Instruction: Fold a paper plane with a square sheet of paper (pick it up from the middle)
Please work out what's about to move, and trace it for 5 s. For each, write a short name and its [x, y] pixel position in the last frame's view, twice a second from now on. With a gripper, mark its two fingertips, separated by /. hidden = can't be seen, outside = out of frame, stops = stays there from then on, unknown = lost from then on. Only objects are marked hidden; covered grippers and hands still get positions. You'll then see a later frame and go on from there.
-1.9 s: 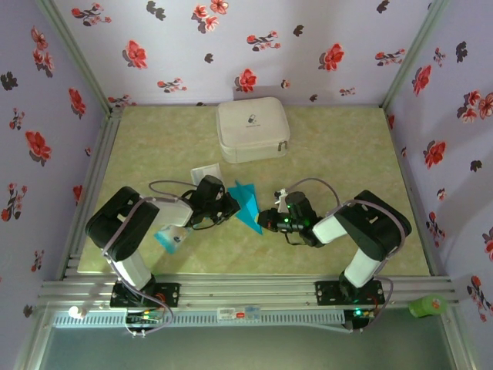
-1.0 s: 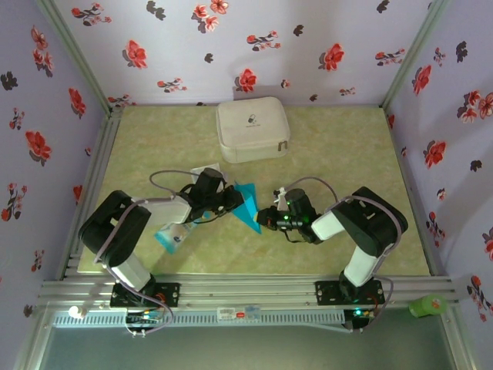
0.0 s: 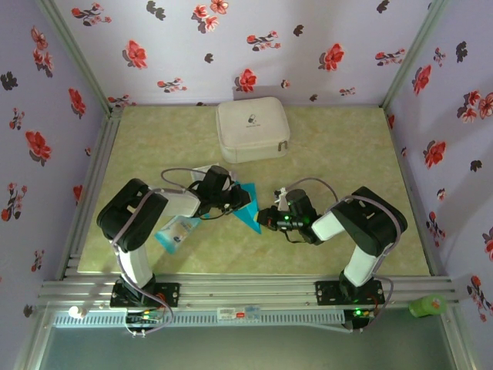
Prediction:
robot's right gripper: [255, 218]/[255, 218] [255, 218]/[255, 218] [255, 218]/[255, 218] [255, 218]/[255, 218] [255, 218]/[255, 218] [255, 219]/[257, 220] [258, 224]/[259, 225] [259, 227]/[260, 228] [260, 230]/[261, 231] [260, 229]/[265, 231] [252, 215]/[252, 215]

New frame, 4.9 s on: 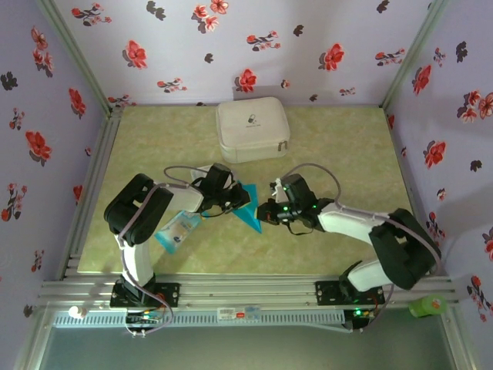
robot's right gripper: [256, 216]/[256, 216] [249, 217]/[249, 217] [252, 222]/[252, 222] [260, 233]/[260, 233] [255, 222]/[255, 222] [249, 227]/[249, 227] [256, 231]/[256, 231] [257, 232]/[257, 232] [260, 226]/[260, 226] [250, 217]/[250, 217] [252, 217]/[252, 217]

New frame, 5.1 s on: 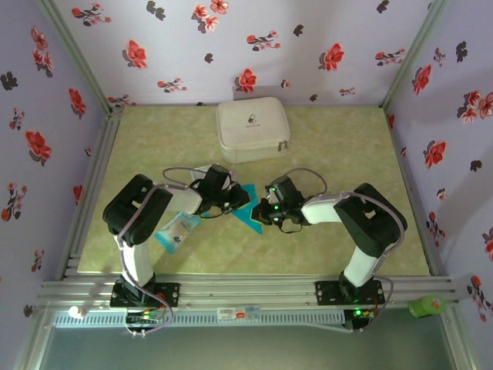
robot's left gripper: [248, 201]/[250, 200] [248, 201]/[251, 199] [253, 213]/[255, 212] [247, 207]/[247, 207] [241, 200]/[241, 200] [236, 196]/[236, 196] [231, 190]/[231, 190] [227, 178]/[228, 178] [250, 201]/[250, 201] [248, 206]/[248, 206] [248, 205]/[248, 205]

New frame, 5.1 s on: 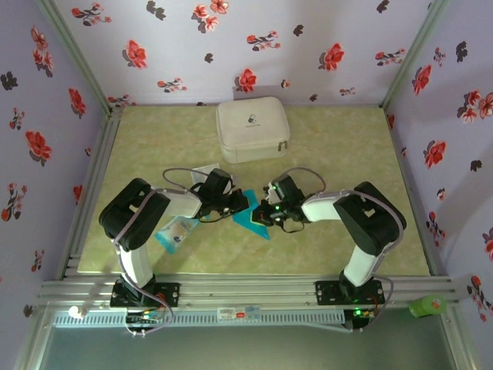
robot's left gripper: [248, 206]/[248, 205] [248, 205]/[248, 205] [247, 205]/[248, 205] [247, 205]/[247, 205] [247, 205]/[247, 205] [247, 205]/[247, 204] [246, 205]/[247, 204] [249, 203]/[251, 203] [252, 213]/[253, 213] [235, 198]/[236, 197] [241, 190]/[243, 189]
robot's right gripper: [252, 220]/[252, 220] [263, 233]/[263, 233] [263, 234]/[263, 234] [267, 235]/[267, 235] [264, 234]/[264, 234] [263, 227]/[263, 227] stops

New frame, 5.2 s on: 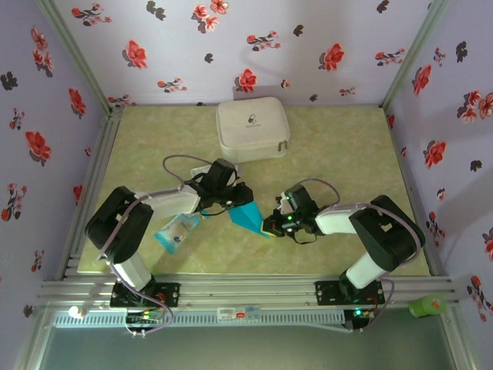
blue folded paper: [246, 212] [246, 212] [246, 213] [246, 213] [246, 213] [246, 213] [246, 213] [246, 212] [252, 206] [269, 192] [288, 182]
robot's left gripper: [250, 198]/[252, 197] [246, 207]/[248, 206] [246, 207]/[247, 206] [246, 207]/[247, 206] [246, 207]/[247, 206] [246, 207]/[247, 206] [246, 207]/[247, 206] [246, 206]/[247, 206] [245, 202]/[249, 200] [237, 185]/[244, 182] [215, 181]/[224, 177]
robot's right gripper: [263, 229]/[263, 229] [263, 229]/[263, 229] [266, 221]/[271, 224] [272, 228]/[276, 232] [269, 233]/[274, 237] [267, 232]/[272, 237] [265, 230]/[270, 235] [263, 226]/[267, 229] [265, 224]/[265, 225] [283, 207]/[283, 207] [298, 201]/[298, 201]

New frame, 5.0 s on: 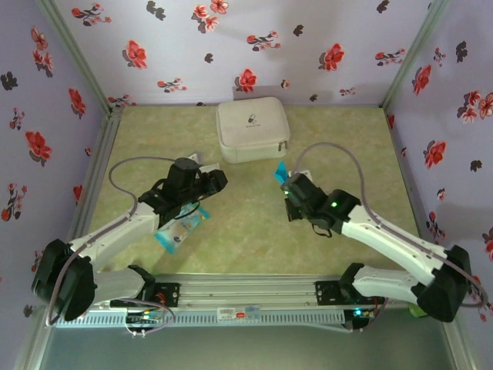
blue folded paper: [288, 182] [280, 196] [268, 208] stops
robot's left gripper: [216, 181]/[225, 176] [205, 183]/[215, 178] [201, 186]/[211, 180] [212, 193]/[220, 188] [229, 194]/[234, 191] [255, 195]/[257, 194] [259, 204]/[261, 203] [258, 205]/[259, 204] stops
robot's right gripper: [298, 201]/[298, 201] [287, 209]/[287, 209] [259, 234]/[265, 229] [273, 216]/[274, 216] [266, 223]/[266, 223] [265, 223]/[265, 223] [263, 222]/[265, 223] [279, 204]/[285, 211] [275, 206]/[280, 211] [269, 197]/[274, 201] [267, 198]/[271, 200]

